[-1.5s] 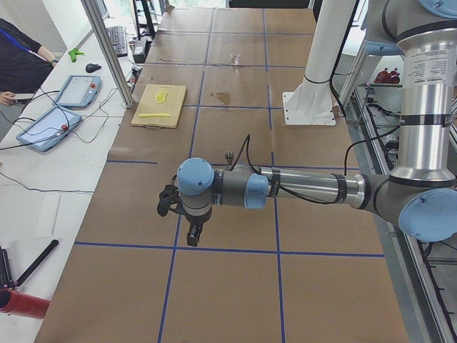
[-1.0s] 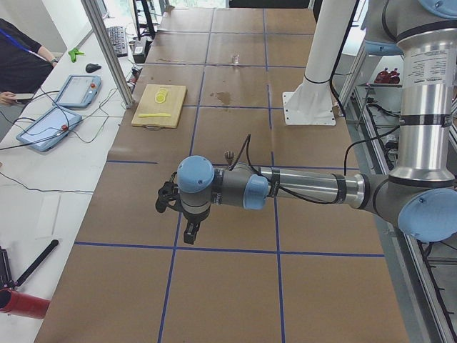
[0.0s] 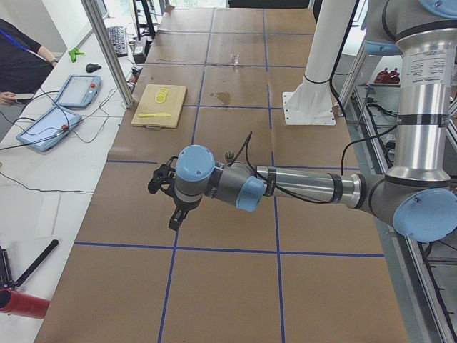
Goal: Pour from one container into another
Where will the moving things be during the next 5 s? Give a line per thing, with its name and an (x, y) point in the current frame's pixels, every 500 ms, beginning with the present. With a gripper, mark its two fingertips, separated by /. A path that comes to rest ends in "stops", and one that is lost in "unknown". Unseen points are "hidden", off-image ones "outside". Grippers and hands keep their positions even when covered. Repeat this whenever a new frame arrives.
robot's left gripper: (177, 225)/(190, 202) (170, 210)/(186, 190) (178, 184)/(192, 164) (195, 164)/(205, 146) (205, 158)/(212, 141) (218, 157)/(223, 140) (225, 162)/(229, 146) (226, 167)/(230, 151) (226, 170)/(229, 156) (225, 168)/(228, 157) (225, 164)/(226, 161)

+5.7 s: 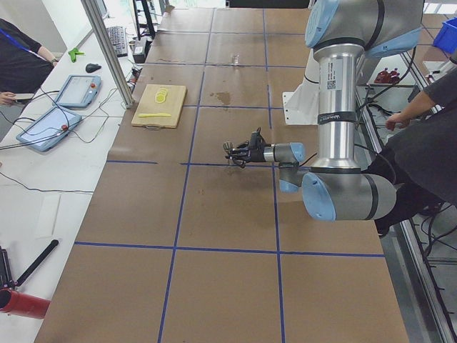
steel jigger: (228, 154) (231, 143) (234, 132) (235, 116) (236, 101) (232, 86) (230, 81) stops
robot's left gripper: (226, 157)/(227, 153) (230, 145)/(232, 142) (232, 135)/(235, 133) (235, 124)/(239, 124) (235, 104)/(239, 104) (229, 90)/(233, 90) (226, 85)/(230, 85) stops
robot's right gripper: (227, 8)/(225, 2) (227, 8)/(225, 3) (227, 8)/(224, 2) (227, 8)/(224, 2) (223, 8)/(221, 2) (222, 14)/(221, 9) (226, 22)/(226, 17) (230, 37)/(230, 31) (231, 39)/(230, 34) (232, 46)/(231, 39) (234, 52)/(232, 45)

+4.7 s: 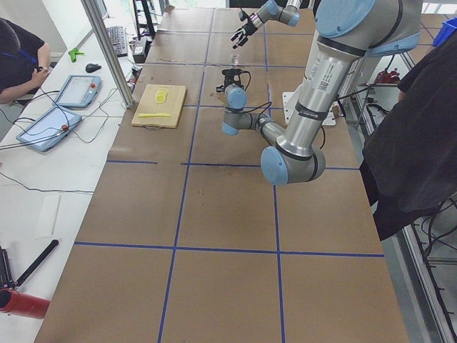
small clear glass cup: (235, 60) (235, 60) (235, 60) (235, 60) (235, 60) (235, 60) (234, 60) (233, 58) (230, 53) (227, 52) (224, 54)
robot's right gripper: (233, 49)/(231, 42) (235, 53)/(233, 46) (233, 58)/(232, 50) (233, 63)/(232, 55) (233, 65)/(232, 56) (231, 64)/(231, 59) (231, 64)/(230, 59) (232, 64)/(231, 59) (227, 57)/(226, 52) (225, 56)/(223, 51) (221, 58)/(219, 53)

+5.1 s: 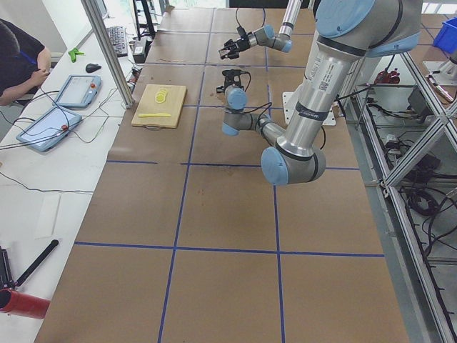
robot's right gripper: (220, 59)/(218, 54) (218, 58)/(216, 52) (224, 62)/(221, 55) (227, 67)/(224, 60) (224, 68)/(222, 60) stops

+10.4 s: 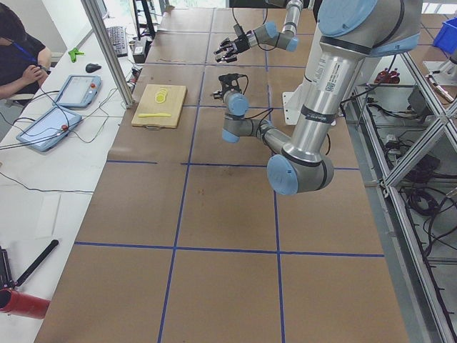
steel jigger: (224, 86) (220, 104) (216, 121) (218, 134) (221, 146) (223, 151) (225, 156) (227, 160) stops
robot's left gripper: (222, 92)/(226, 91) (219, 105)/(223, 104) (216, 125)/(220, 123) (209, 142)/(212, 139) (217, 149)/(219, 145) (226, 154)/(228, 151) (226, 159)/(227, 155) (224, 163)/(226, 159) stops

